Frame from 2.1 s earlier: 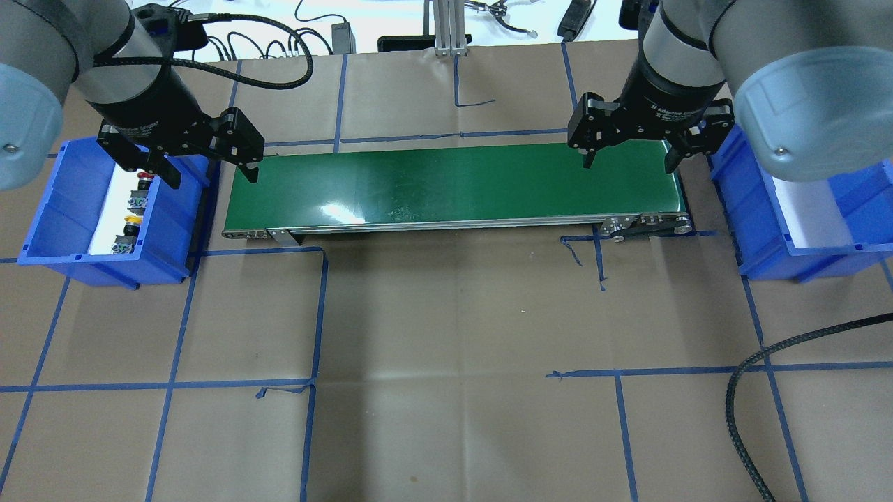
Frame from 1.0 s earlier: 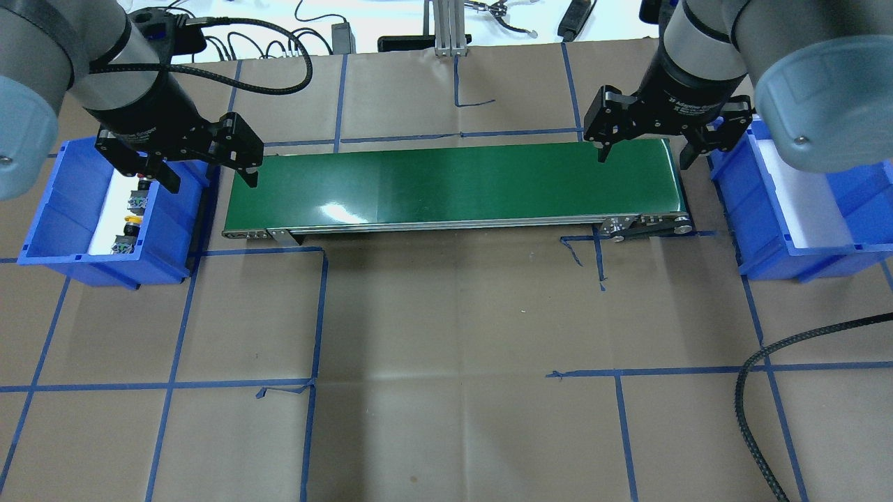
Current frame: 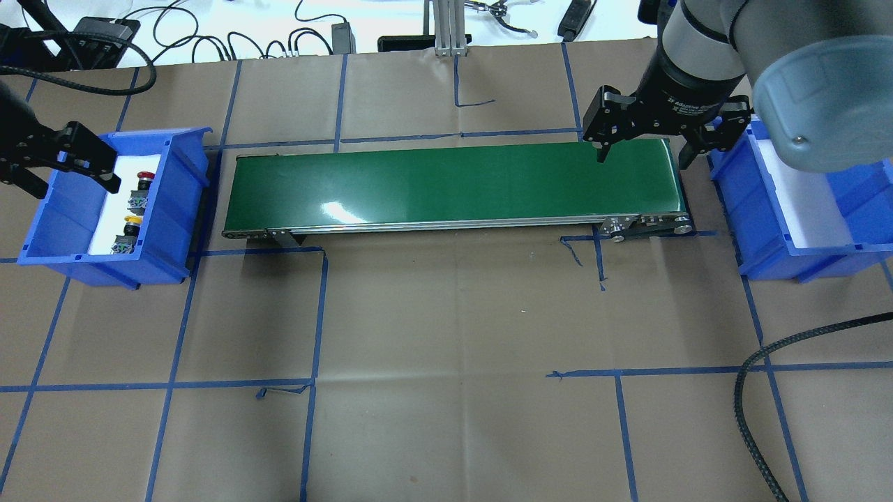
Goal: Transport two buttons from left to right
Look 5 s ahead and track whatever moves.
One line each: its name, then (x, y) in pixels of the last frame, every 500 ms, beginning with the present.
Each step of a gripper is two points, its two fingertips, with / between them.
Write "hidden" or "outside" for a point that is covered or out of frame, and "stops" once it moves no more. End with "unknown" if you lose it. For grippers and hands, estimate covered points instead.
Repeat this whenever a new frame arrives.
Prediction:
yellow-capped push button: (128, 234) (128, 234) (128, 234) (128, 234) (128, 234) (128, 234) (123, 232) (108, 222) (81, 199) (72, 186) (166, 165)
robot's left gripper: (48, 193)/(116, 188) (10, 208)/(73, 204) (32, 201)/(89, 198) (63, 207)/(113, 205) (93, 229)/(141, 228) (98, 247)/(144, 245) (109, 249)/(140, 247) (109, 237)/(130, 236) (76, 211)/(99, 210) (75, 187)/(98, 186) (163, 173)/(186, 171)

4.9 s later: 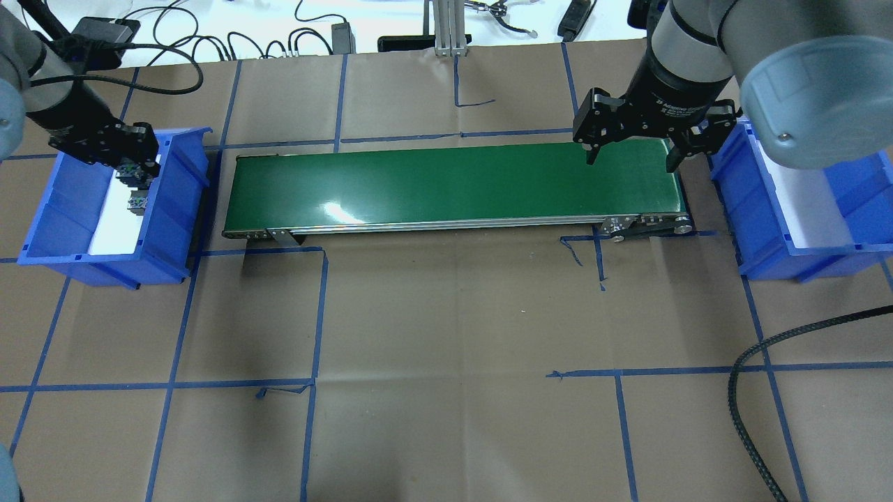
yellow-capped push button: (135, 165) (241, 167) (296, 174) (314, 182) (328, 188) (336, 187) (354, 185) (367, 185) (381, 184) (394, 184) (406, 183)
robot's left gripper: (130, 173)/(154, 173) (244, 178)/(267, 175) (293, 189)/(314, 187) (287, 190)/(324, 186) (256, 162)/(308, 155) (200, 132)/(257, 126) (105, 142)/(160, 138) (66, 163)/(117, 161) (84, 172)/(131, 172) (105, 187)/(150, 188) (119, 197)/(162, 197)

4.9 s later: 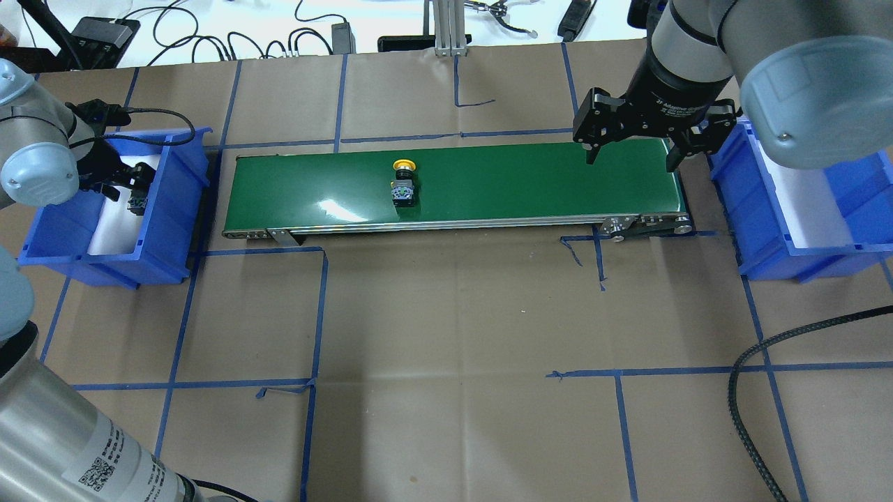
yellow-capped push button: (403, 183) (413, 183) (427, 182) (440, 181) (453, 181) (466, 180) (479, 180) (492, 179) (504, 179) (516, 179) (529, 178)
red-capped push button: (141, 194) (141, 194) (127, 182) (93, 162) (91, 148) (161, 136) (228, 155) (258, 176) (273, 190) (286, 190) (299, 189)
robot's left gripper: (117, 196)/(160, 197) (124, 195)/(159, 195) (121, 186)/(142, 186) (84, 166)/(108, 166) (72, 151)/(97, 150) (150, 140)/(175, 138) (224, 154)/(249, 152) (252, 185)/(275, 185) (259, 191)/(283, 190) (231, 167)/(281, 166) (195, 159)/(254, 156)
robot's right gripper: (592, 157)/(665, 165) (592, 158)/(665, 165) (591, 157)/(663, 165) (591, 158)/(663, 165) (591, 158)/(663, 166) (592, 158)/(664, 166) (592, 159)/(664, 166) (581, 143)/(648, 150) (567, 116)/(626, 122) (547, 125)/(600, 131) (526, 147)/(576, 153)

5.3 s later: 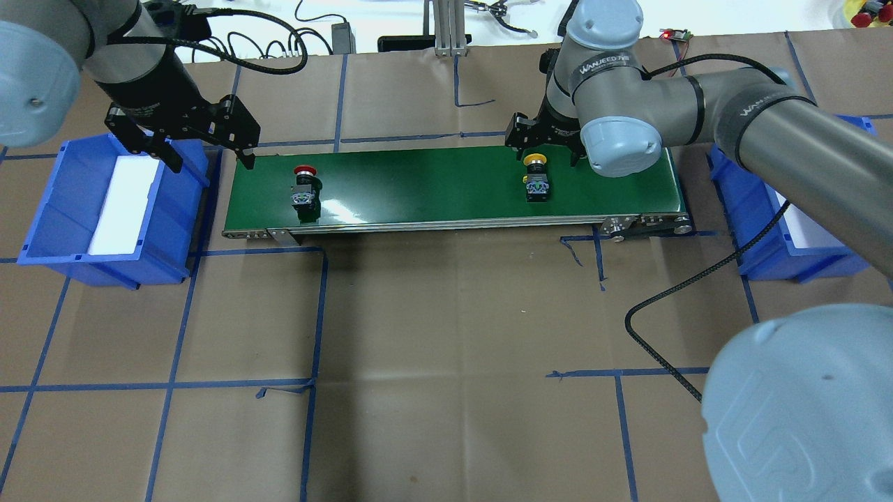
yellow-capped push button: (536, 177) (548, 176) (574, 156) (676, 112) (792, 95) (837, 152) (826, 198) (811, 219) (804, 223) stops
red-capped push button: (306, 188) (315, 188) (325, 188) (336, 188) (347, 187) (359, 186) (370, 185) (384, 185) (397, 185) (409, 184) (421, 183)
robot's left gripper: (183, 168)/(249, 165) (175, 181)/(245, 177) (176, 181)/(246, 177) stops
robot's right gripper: (522, 154)/(571, 160) (525, 171)/(570, 176) (554, 176)/(577, 175) (656, 109)/(682, 106) (797, 103)/(823, 97) (820, 171)/(845, 165) (810, 218)/(833, 214) (796, 231)/(819, 227) (784, 227)/(820, 220) (809, 192)/(860, 183) (824, 121)/(885, 119)

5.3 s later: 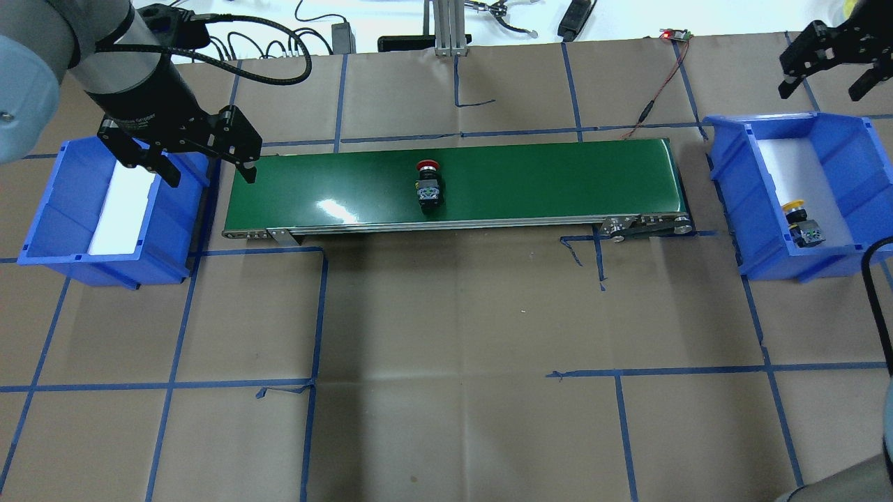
red-capped push button: (428, 183) (440, 183) (453, 182) (465, 181) (479, 181) (492, 180) (501, 180) (517, 180) (530, 179) (545, 179) (559, 177)
robot's right gripper: (786, 92)/(851, 94) (720, 84)/(786, 91) (609, 90)/(674, 100) (582, 94)/(647, 103) (587, 96)/(652, 102) (590, 97)/(655, 103) (590, 100)/(654, 105) (580, 113)/(642, 118) (571, 118)/(629, 123) (559, 149)/(613, 155) (551, 163)/(603, 170)

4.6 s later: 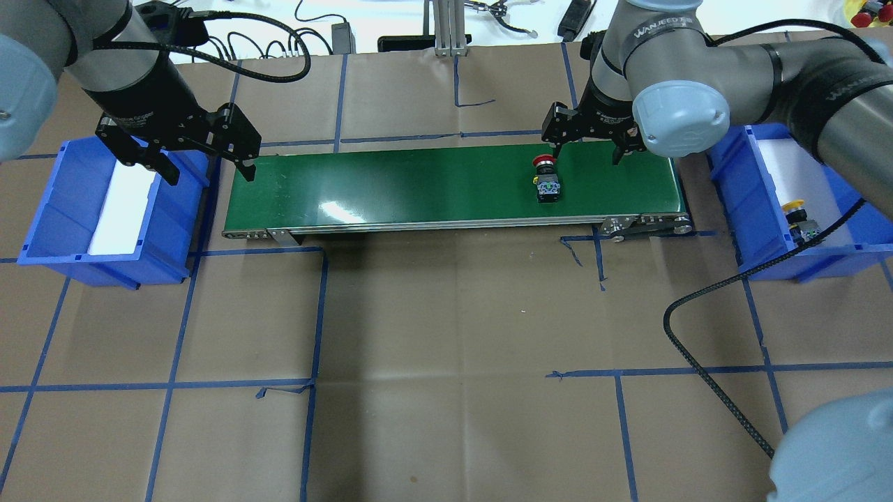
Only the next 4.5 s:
red-capped push button: (547, 179) (560, 177) (572, 177) (599, 162) (649, 130) (774, 96) (809, 120) (802, 146) (795, 159) (788, 172)
robot's right gripper: (558, 152)/(613, 158) (549, 165)/(601, 172) (547, 179)/(592, 184) (569, 183)/(594, 184) (638, 140)/(662, 139) (765, 100)/(790, 97) (797, 138)/(820, 134) (782, 168)/(804, 165) (777, 181)/(798, 179) (775, 169)/(821, 163)

